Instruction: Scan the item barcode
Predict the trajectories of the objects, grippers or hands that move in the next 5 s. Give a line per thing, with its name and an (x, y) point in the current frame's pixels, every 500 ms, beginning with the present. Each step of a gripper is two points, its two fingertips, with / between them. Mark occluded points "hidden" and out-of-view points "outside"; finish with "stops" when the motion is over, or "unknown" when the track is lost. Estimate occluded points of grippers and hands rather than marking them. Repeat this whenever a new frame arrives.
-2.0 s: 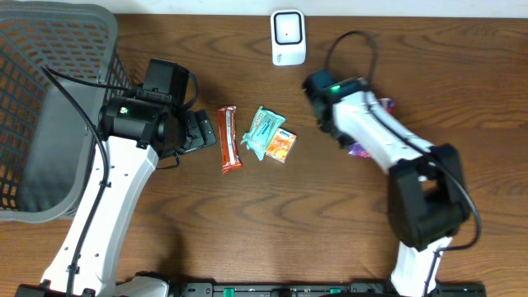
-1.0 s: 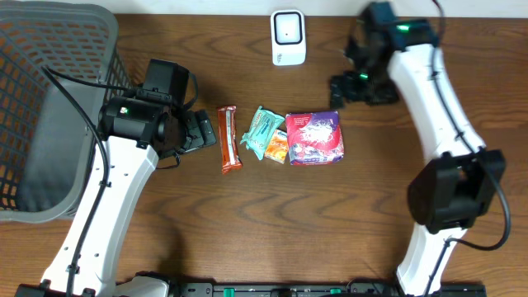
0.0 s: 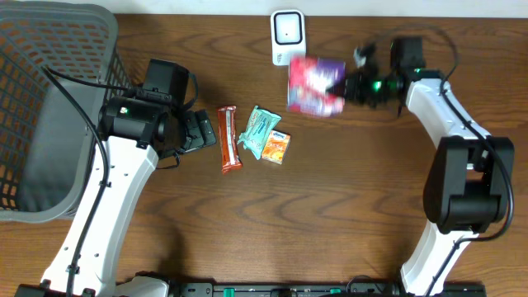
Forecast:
pink and purple packet: (316, 86) (299, 42) (318, 21) (450, 46) (516, 123) (523, 128) stops
robot's right gripper: (329, 90)/(329, 90) (301, 19)/(302, 20) (319, 27)/(320, 27) (470, 60)/(471, 60) (526, 100)/outside (500, 39)/(526, 65) (313, 103)/(343, 109) (268, 140)/(302, 141) (265, 147)/(300, 150) (260, 150)/(296, 149) (258, 134)/(288, 136)

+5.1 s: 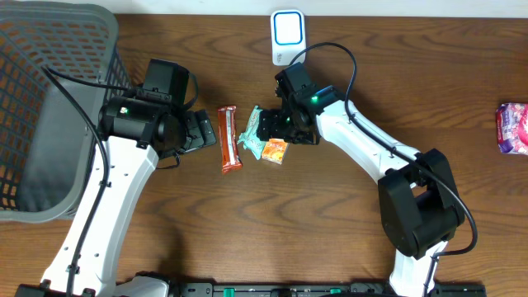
small orange tissue pack: (276, 147) (276, 147) (276, 147) (279, 146) (279, 168) (277, 188) (277, 170) (304, 94) hidden hidden hidden
robot's right gripper: (259, 135)/(288, 138) (278, 150)/(304, 153) (274, 152)/(296, 154) (283, 158)/(283, 158) (291, 172)/(291, 172) (283, 192)/(283, 192) (281, 180)/(281, 180) (309, 109)/(309, 109) (316, 19)/(316, 19) (306, 19)/(306, 19) (311, 23)/(311, 23)

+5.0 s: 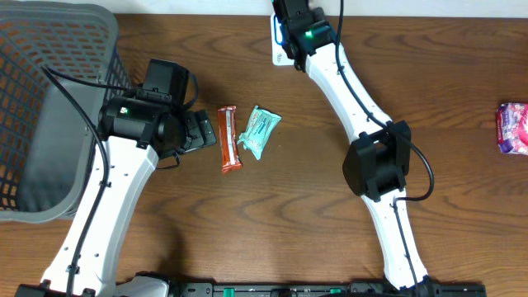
small orange tissue pack: hidden (438, 50) (483, 110) stops
robot's right gripper: (314, 22)/(314, 22) (443, 57)/(443, 57) (483, 102)/(512, 106) (453, 93)/(493, 105) (335, 96)/(359, 101) (257, 129)/(282, 132) (247, 127)/(271, 130) (250, 136)/(274, 140) (252, 133)/(269, 138) (256, 132)/(256, 133) (250, 130)/(250, 130)

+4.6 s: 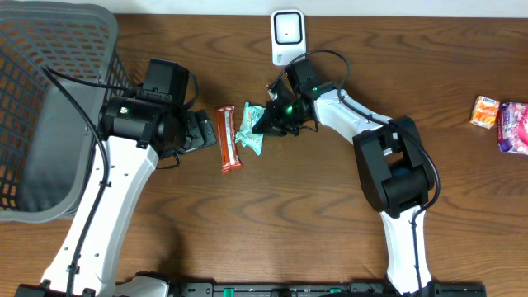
teal wipes packet: (252, 129) (261, 146) (268, 159) (268, 159) (268, 159) (268, 159) (268, 159) (272, 130) (279, 76) (307, 42) (366, 42)
robot's right gripper: (255, 132)/(255, 132) (251, 134)/(251, 134) (250, 131)/(250, 131) (240, 96)/(241, 99) (236, 70)/(253, 89) (283, 118)/(311, 115) (273, 161)/(288, 138) (274, 161)/(276, 157) (273, 105)/(273, 105) (278, 32)/(278, 32) (319, 24)/(319, 24)

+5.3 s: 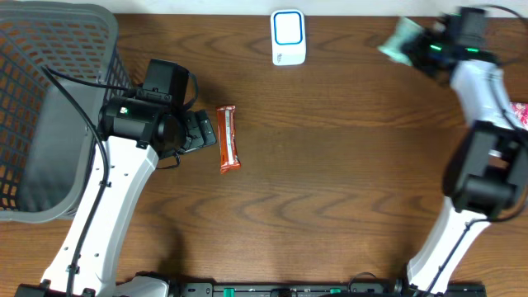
teal wipes packet: (402, 41) (485, 116) (490, 113) hidden (490, 113) stops
red snack bar: (228, 139) (228, 139) (228, 139) (228, 139) (228, 139) (228, 139) (228, 139) (228, 139) (269, 138) (290, 138) (290, 138)
robot's right gripper: (409, 48)/(410, 49) (490, 94)/(507, 112) (470, 54)/(496, 80) (332, 89)/(363, 96) (260, 118)/(295, 110) (233, 129)/(268, 123) (223, 128)/(249, 129) (215, 136)/(234, 138) (273, 140)/(278, 140) (287, 124)/(307, 121) (279, 139)/(296, 133)

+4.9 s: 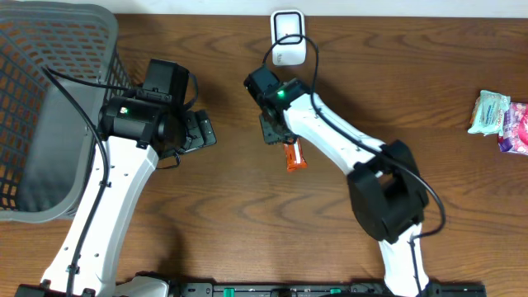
red snack bar: (290, 138) (291, 137) (292, 133) (299, 133) (291, 145) (290, 148) (287, 149) (289, 144) (293, 131) hidden hidden
robot's right gripper: (277, 135)/(295, 130) (284, 143)/(297, 137) (292, 139)/(292, 139) (298, 136)/(298, 136) (334, 137)/(341, 143) (307, 124)/(328, 125) (280, 145)/(296, 147) (290, 148)/(290, 148) (297, 133)/(297, 133) (326, 134)/(326, 134) (338, 115)/(338, 115)

